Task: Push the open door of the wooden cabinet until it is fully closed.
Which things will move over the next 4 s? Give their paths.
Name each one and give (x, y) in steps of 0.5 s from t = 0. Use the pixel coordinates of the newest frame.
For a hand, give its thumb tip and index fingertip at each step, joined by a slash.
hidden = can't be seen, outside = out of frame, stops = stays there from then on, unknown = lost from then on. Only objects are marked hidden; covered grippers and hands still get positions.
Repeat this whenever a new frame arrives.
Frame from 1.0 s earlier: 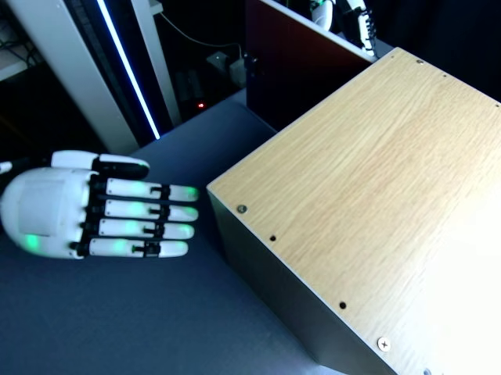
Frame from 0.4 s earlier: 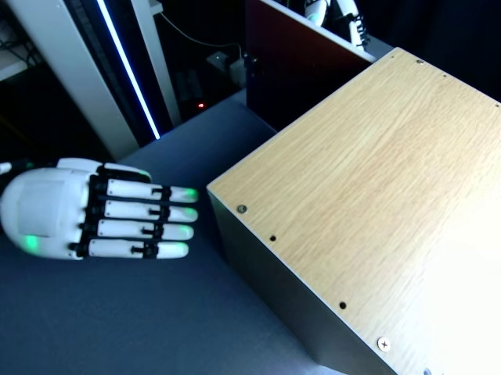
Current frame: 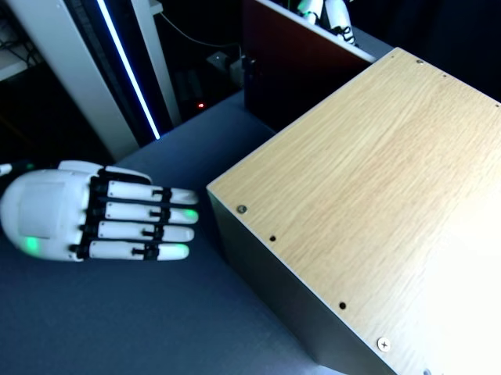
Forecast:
red-brown cabinet door: (301, 84) (285, 99) (279, 109) (275, 123) (281, 144) (291, 162) hidden hidden hidden
left robot hand: (151, 181)/(198, 197) (151, 179)/(199, 196) (153, 178)/(200, 196) (151, 180)/(199, 197) (150, 177)/(198, 199) (148, 170)/(197, 201) (146, 172)/(195, 201) stops
right robot hand: (305, 34)/(348, 65) (284, 55)/(323, 84) (273, 63)/(309, 95) (263, 73)/(299, 106) (262, 87)/(298, 116) (270, 88)/(308, 117) (284, 66)/(329, 102) (298, 43)/(351, 86) (307, 29)/(363, 77)

